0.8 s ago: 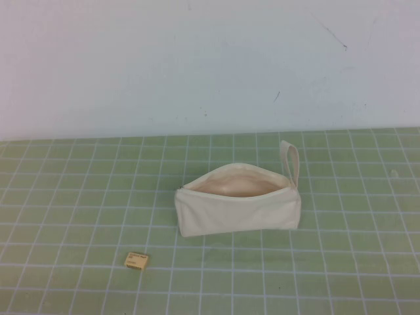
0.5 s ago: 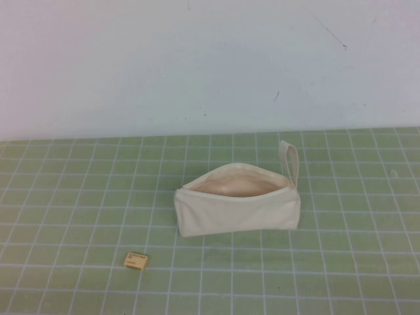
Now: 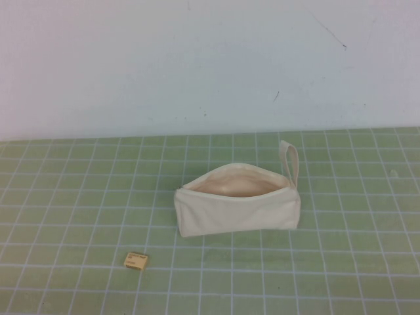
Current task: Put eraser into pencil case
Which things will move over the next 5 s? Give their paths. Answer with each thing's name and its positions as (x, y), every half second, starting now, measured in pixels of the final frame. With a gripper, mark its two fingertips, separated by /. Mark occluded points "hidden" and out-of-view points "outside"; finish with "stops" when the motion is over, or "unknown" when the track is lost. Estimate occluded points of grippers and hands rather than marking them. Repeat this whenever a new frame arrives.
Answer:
small yellow eraser: (136, 261) (136, 261) (136, 261) (136, 261) (136, 261) (136, 261) (136, 261) (137, 262) (136, 254) (173, 212) (250, 157)
robot's left gripper: outside outside outside outside outside (35, 229)/(35, 229) (121, 239)/(122, 240) (128, 244)/(155, 251) (132, 262)/(148, 266) (142, 191)/(159, 196) (244, 157)/(260, 162)

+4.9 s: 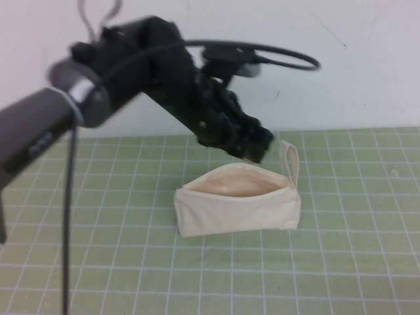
robot's left gripper: (240, 151)/(256, 156) (233, 160)/(256, 170) (166, 60)/(167, 60) outside (8, 260)/(8, 260) outside outside outside outside stops

